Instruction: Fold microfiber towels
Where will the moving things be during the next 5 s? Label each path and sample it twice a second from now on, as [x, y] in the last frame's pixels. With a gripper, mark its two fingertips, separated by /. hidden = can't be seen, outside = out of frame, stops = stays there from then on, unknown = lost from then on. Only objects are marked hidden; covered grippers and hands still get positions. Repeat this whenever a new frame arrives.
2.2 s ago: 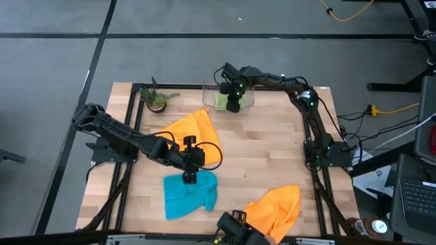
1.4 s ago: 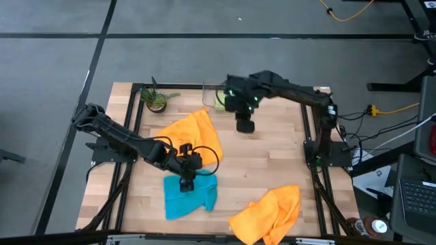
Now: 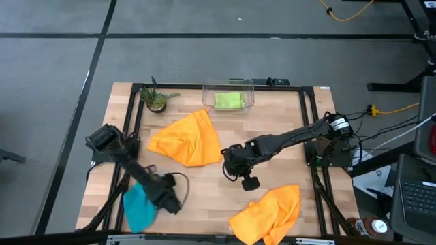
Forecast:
orange towel: [189, 140] [189, 140] [189, 140] [189, 140] [190, 141] [195, 146] [201, 149] [204, 151] [208, 153] stops
robot's left gripper: [151, 183]/[153, 188] [153, 174]/[156, 179] [163, 166]/[167, 171] [164, 166]/[167, 171] [166, 167]/[169, 172] [170, 170]/[173, 175] [177, 171]/[180, 176] [191, 169]/[193, 174] [185, 170]/[189, 180] [184, 168]/[187, 178] [182, 172]/[184, 182]
robot's right gripper: [235, 175]/[235, 175] [227, 176]/[227, 176] [219, 168]/[219, 166] [216, 167]/[215, 158] [222, 163]/[222, 158] [232, 167]/[232, 167] [250, 172]/[250, 172] [247, 175]/[247, 175] stops

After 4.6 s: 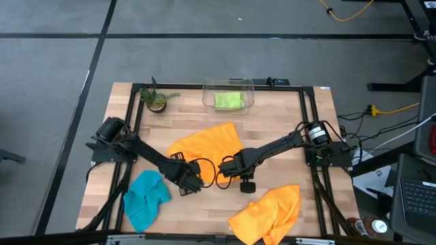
orange towel: [208, 153] [208, 153] [208, 153] [208, 153] [208, 153] [208, 152] [213, 151] [218, 159] [222, 178] [220, 170] [224, 148]
robot's left gripper: [183, 170]/[186, 180] [183, 171]/[185, 182] [182, 173]/[184, 183] [179, 173]/[181, 183] [179, 174]/[180, 183] [181, 175]/[181, 175] [178, 154]/[178, 154] [185, 159]/[185, 159] [180, 178]/[180, 178] [183, 159]/[183, 159] [181, 135]/[181, 135]
robot's right gripper: [247, 176]/[247, 175] [246, 176]/[246, 175] [246, 176]/[246, 175] [246, 176]/[246, 176] [246, 176]/[246, 176] [247, 172]/[247, 172] [253, 153]/[253, 153] [253, 150]/[253, 150] [269, 163]/[269, 163] [256, 140]/[256, 140] [251, 120]/[251, 120]

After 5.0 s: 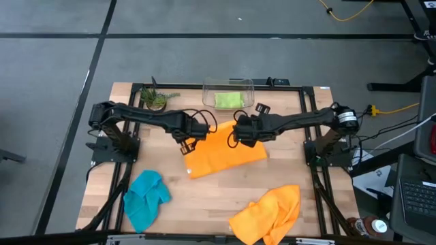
robot's left gripper: [181, 135]/[181, 135] [181, 143]/[181, 143] [189, 162]/[189, 162] [189, 172]/[189, 172] [189, 173]/[189, 173] [193, 178]/[193, 178] [192, 176]/[194, 179] [190, 169]/[192, 175] [175, 161]/[177, 167] [173, 148]/[175, 155] [177, 137]/[180, 144]
robot's right gripper: [251, 120]/[251, 120] [254, 128]/[254, 128] [259, 147]/[259, 147] [259, 153]/[259, 153] [260, 155]/[260, 155] [262, 156]/[262, 156] [263, 158]/[264, 153] stops

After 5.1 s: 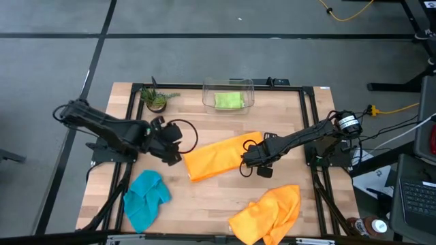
orange towel: [225, 156] [225, 156] [225, 156] [225, 156] [225, 156] [225, 156] [223, 159] [219, 165] [215, 170] stops
robot's left gripper: [178, 135]/[181, 142] [177, 129]/[181, 136] [178, 133]/[181, 139] [189, 147]/[191, 153] [193, 150]/[195, 156] [191, 151]/[193, 156] [192, 151]/[193, 156] [192, 151]/[194, 157] [192, 151]/[194, 157] [193, 164]/[194, 170] [204, 189]/[203, 196]
robot's right gripper: [264, 159]/[266, 152] [264, 159]/[266, 152] [254, 161]/[256, 154] [233, 162]/[235, 155] [226, 162]/[229, 156] [218, 151]/[224, 147] [209, 165]/[213, 159] [206, 175]/[204, 168] [210, 171]/[207, 165] [221, 180]/[220, 172] [227, 201]/[225, 193]

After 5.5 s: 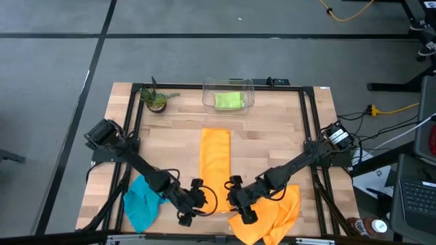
orange towel: [215, 170] [215, 170] [215, 170] [215, 170] [215, 170] [215, 170] [215, 170] [216, 169] [216, 165] [215, 154] [215, 150]
robot's left gripper: [207, 205]/[205, 214] [205, 209]/[202, 218] [204, 207]/[201, 216] [205, 207]/[203, 215] [206, 204]/[205, 209] [205, 206]/[205, 206] [206, 207]/[206, 207] [208, 208]/[208, 208] [205, 196]/[205, 196] [206, 165]/[206, 165] [201, 145]/[201, 145]
robot's right gripper: [231, 212]/[228, 202] [230, 216]/[226, 204] [233, 215]/[229, 203] [233, 210]/[231, 199] [232, 205]/[231, 202] [231, 204]/[231, 204] [231, 204]/[231, 203] [229, 201]/[229, 201] [229, 189]/[229, 189] [230, 158]/[230, 158] [232, 141]/[232, 141]

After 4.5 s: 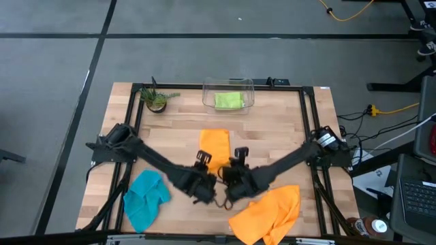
orange towel: [215, 154] [215, 150] [215, 146] [213, 142] [213, 142] [211, 142] [212, 152] [208, 162] stops
robot's left gripper: [206, 165]/[206, 165] [201, 145]/[201, 145] [198, 134]/[198, 134] [197, 127]/[197, 130] [197, 117]/[197, 124] [203, 141]/[206, 148] [209, 152]/[212, 158] [203, 168]/[205, 174] [190, 149]/[193, 156] [189, 138]/[192, 144] [187, 140]/[191, 148]
robot's right gripper: [230, 158]/[230, 158] [232, 141]/[232, 141] [228, 133]/[228, 133] [230, 131]/[230, 126] [230, 138]/[231, 133] [225, 136]/[227, 132] [223, 133]/[225, 129] [222, 140]/[223, 136] [215, 147]/[218, 138] stops

